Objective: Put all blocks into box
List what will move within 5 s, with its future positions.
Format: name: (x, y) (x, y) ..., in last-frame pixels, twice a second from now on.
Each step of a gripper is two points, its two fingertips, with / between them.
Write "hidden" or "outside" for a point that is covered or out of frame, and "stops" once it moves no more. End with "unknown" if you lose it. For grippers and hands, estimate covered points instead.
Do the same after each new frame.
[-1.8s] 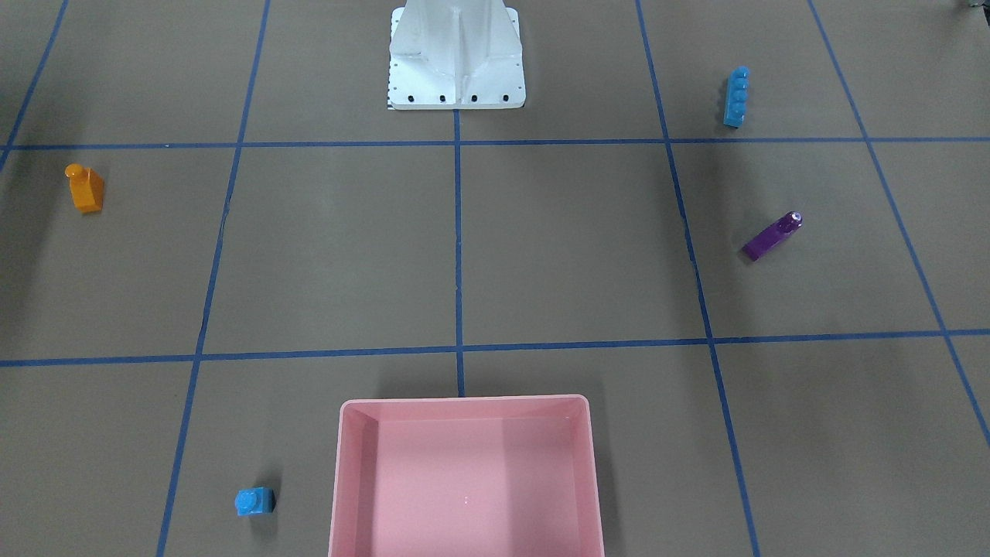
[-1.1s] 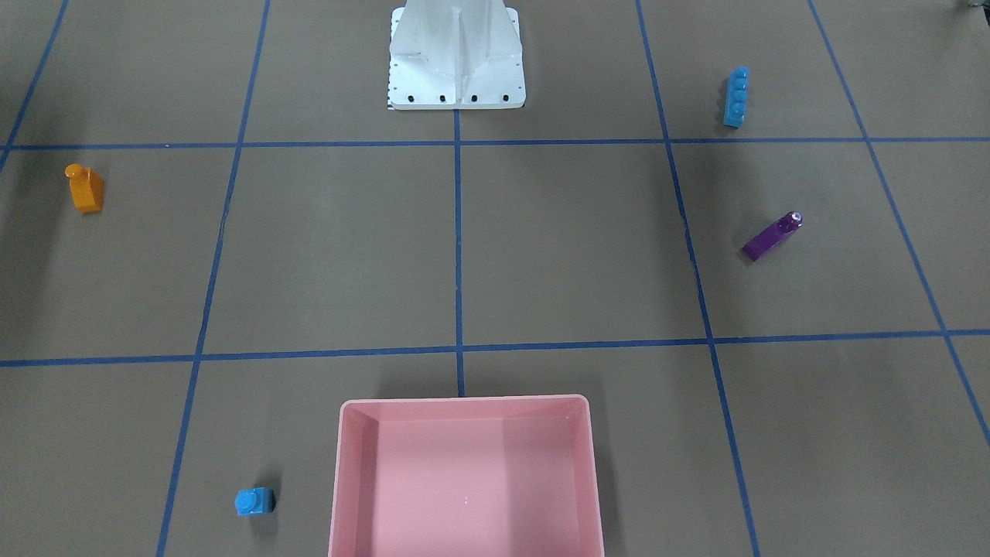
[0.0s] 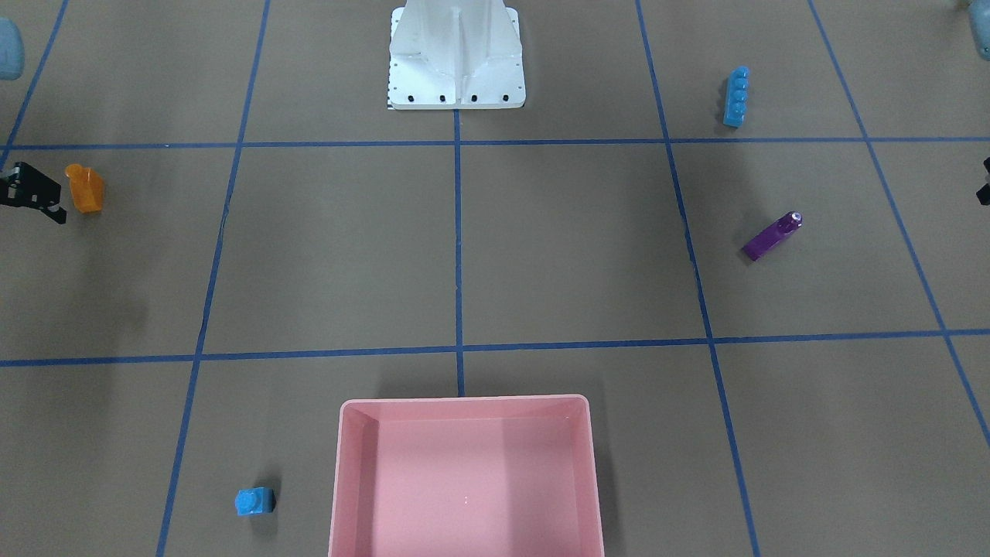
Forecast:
orange block: (85, 189) (85, 189) (84, 186) (82, 181) (80, 177) (68, 206) (109, 221) (208, 259) (300, 305) (348, 354) (395, 403)
robot's left gripper: outside/(984, 202) outside/(974, 198) outside/(965, 195) outside/(957, 194) (932, 217)/(873, 203) (838, 226)/(782, 205) (822, 234)/(771, 207) (807, 242)/(760, 215) (801, 249)/(756, 222) (789, 247)/(758, 228) (778, 241)/(762, 231)
robot's right gripper: (63, 219)/outside (105, 197)/(49, 209) (109, 190)/(55, 201) (102, 188)/(81, 192) (92, 177)/(73, 182) (79, 208)/(58, 209) (122, 228)/(97, 226) (230, 268)/(205, 261) (317, 311)/(291, 302) (371, 350)/(342, 340) (414, 416)/(384, 410)

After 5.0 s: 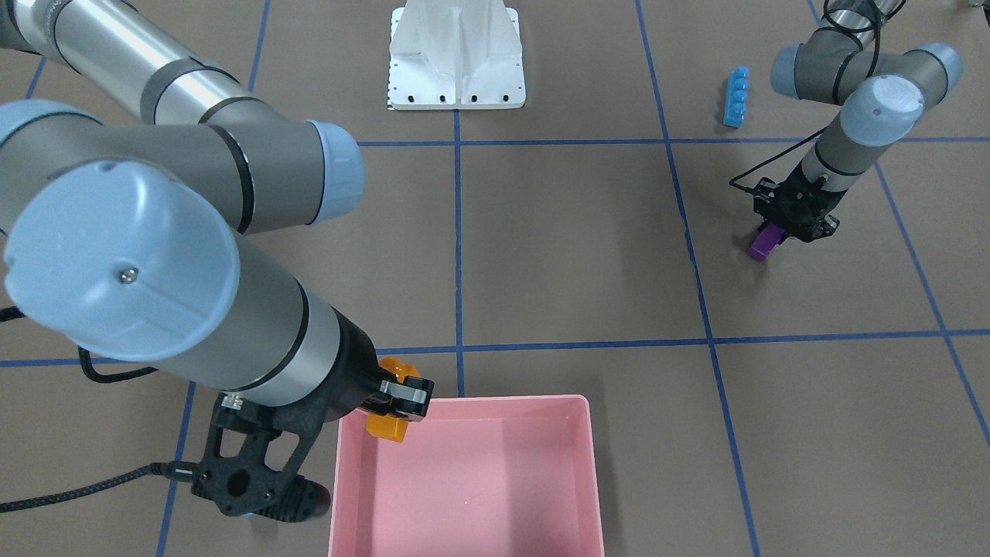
orange block: (393, 399) (418, 441) (437, 472) (447, 472) (449, 470) (450, 469) (450, 469) (448, 469) (439, 470) (429, 471) (421, 472)
purple block: (772, 235) (772, 231) (774, 225) (771, 229) (719, 282) (651, 345) (564, 419) (495, 478) stops
robot's left gripper: (779, 242)/(763, 231) (774, 234)/(757, 223) (782, 229)/(764, 218) (790, 224)/(769, 212) (754, 261)/(729, 252) (644, 375)/(619, 372) (545, 449)/(518, 449) (499, 469)/(472, 470) (490, 467)/(458, 470) (506, 465)/(437, 470) (511, 456)/(433, 461)
robot's right gripper: (411, 412)/(381, 405) (440, 461)/(412, 458) (454, 472)/(429, 471) (460, 479)/(404, 478) (391, 494)/(311, 497) (225, 498)/(131, 520) (197, 500)/(113, 527) (249, 495)/(174, 515) (288, 498)/(217, 515) (284, 502)/(221, 517) (264, 505)/(238, 512)

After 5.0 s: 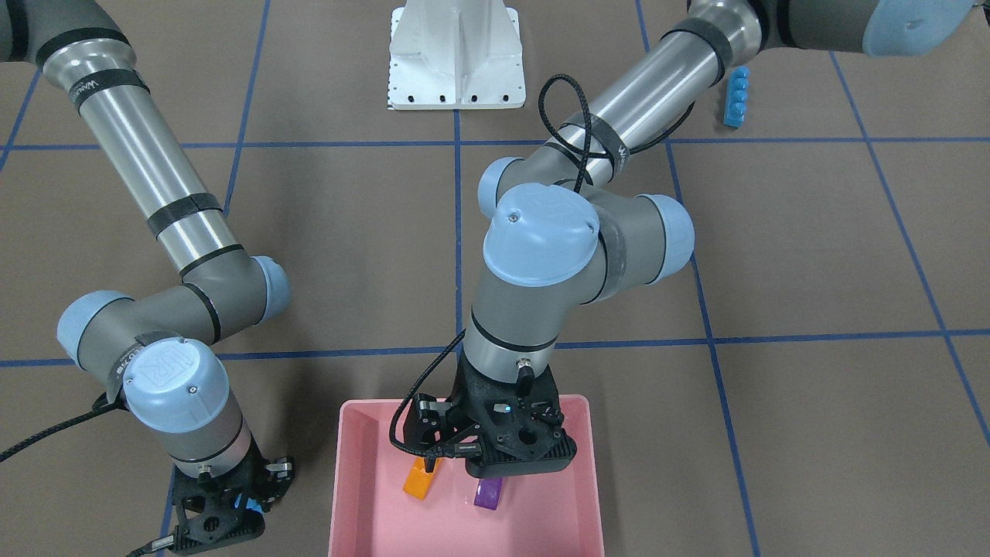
small blue block: (251, 501) (259, 498) (268, 494) (306, 505) (353, 521) (379, 529) stops
robot's left gripper: (509, 459)/(433, 464) (584, 410)/(502, 413) (739, 332)/(666, 323) (825, 248)/(758, 238) (858, 205)/(796, 195) (829, 170)/(776, 163) (821, 130)/(773, 122) (792, 119)/(746, 112) (769, 111)/(725, 102) (762, 106)/(718, 96) (759, 102)/(717, 92)
robot's right gripper: (264, 505)/(239, 511) (253, 501)/(226, 507) (271, 494)/(242, 499) (367, 504)/(337, 509) (418, 497)/(370, 504) (431, 483)/(356, 491) (388, 410)/(306, 413) (247, 307)/(166, 316) (162, 263)/(85, 274) (125, 239)/(52, 250) (111, 227)/(39, 236)

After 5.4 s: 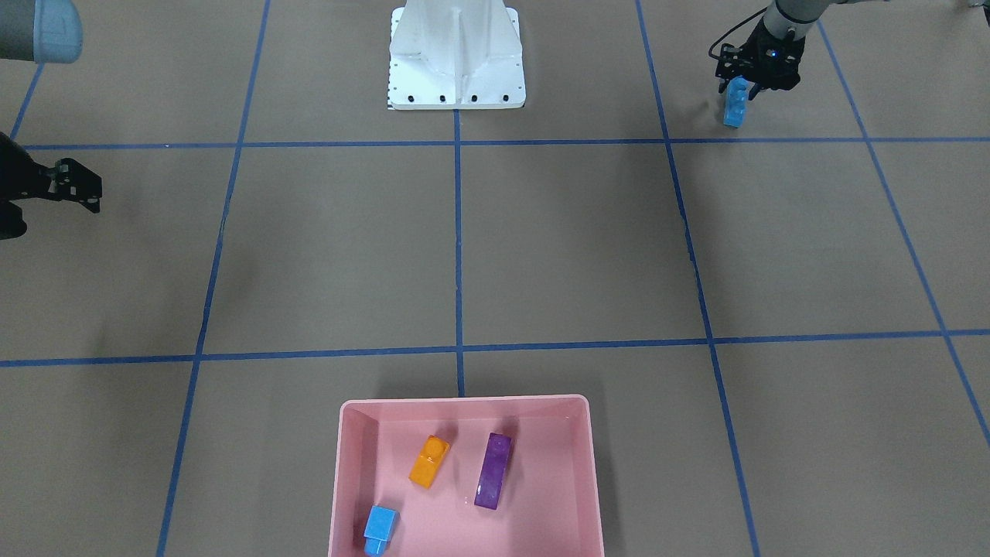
long blue block: (736, 96) (732, 88) (727, 80) (712, 86) (682, 106) (641, 133) (591, 168) (535, 256) (526, 358) (520, 462) (520, 503)
robot's left gripper: (751, 101)/(719, 93) (744, 101)/(724, 96) (731, 83)/(719, 80) (721, 85)/(709, 82) (692, 105)/(680, 103) (645, 131)/(632, 129) (600, 165)/(585, 163) (545, 244)/(528, 245) (509, 353)/(488, 355) (515, 463)/(495, 466) (528, 495)/(508, 499)
robot's right gripper: (96, 207)/(25, 217) (74, 183)/(4, 195) (20, 166)/outside outside outside outside outside outside outside outside outside

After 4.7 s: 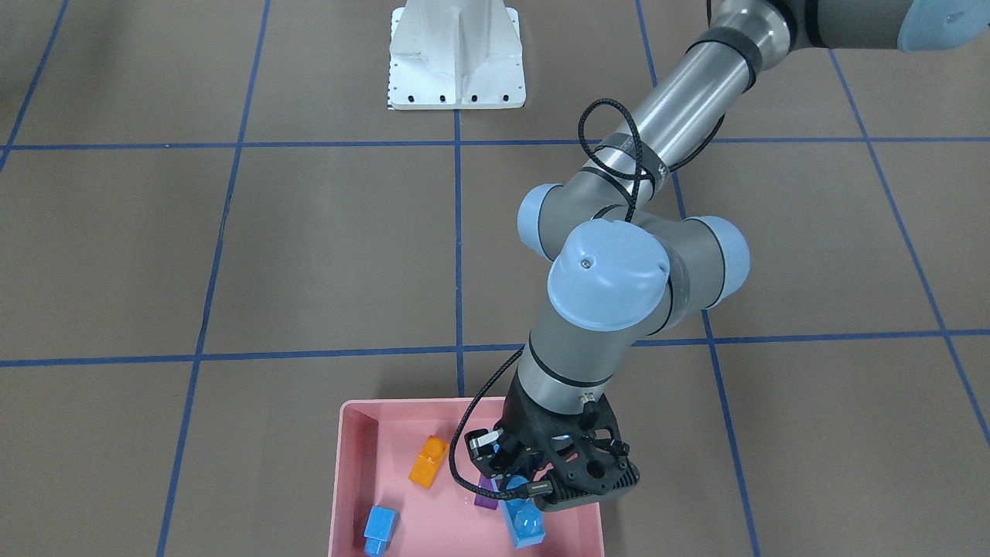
long blue block: (518, 498) (520, 506) (523, 513) (521, 521) (498, 528) (476, 535) (461, 540) stops
robot's left gripper: (522, 477)/(501, 481) (530, 504)/(509, 508) (532, 511)/(511, 516) (529, 511)/(508, 515) (520, 509)/(499, 513) (527, 497)/(465, 508) (525, 493)/(449, 506) (513, 485)/(439, 496) (500, 473)/(427, 484) stops

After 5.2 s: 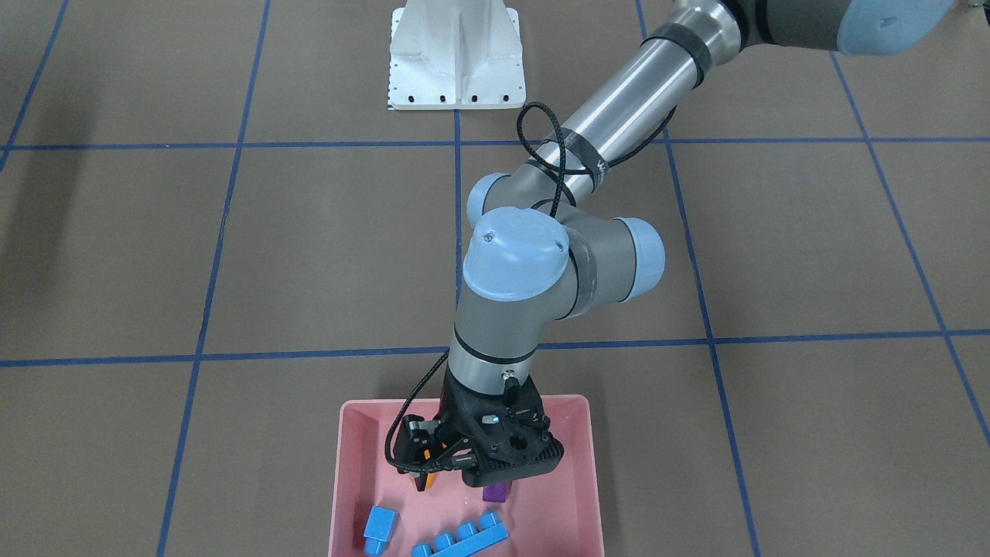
green block: hidden hidden hidden (210, 360) (294, 403) (388, 452) (456, 483) (468, 481) (480, 478) stops
robot's left gripper: (496, 470)/(424, 484) (518, 482)/(444, 498) (690, 472)/(624, 492) (881, 392)/(817, 401) outside/(932, 316) outside/(964, 285) outside/(988, 282) outside outside outside outside
robot's right gripper: outside outside outside (186, 350)/(157, 358) (344, 455)/(315, 463) (427, 487)/(402, 495) (475, 475)/(434, 485) (474, 429)/(384, 451) (274, 357)/(176, 380) (98, 355)/(7, 366) outside

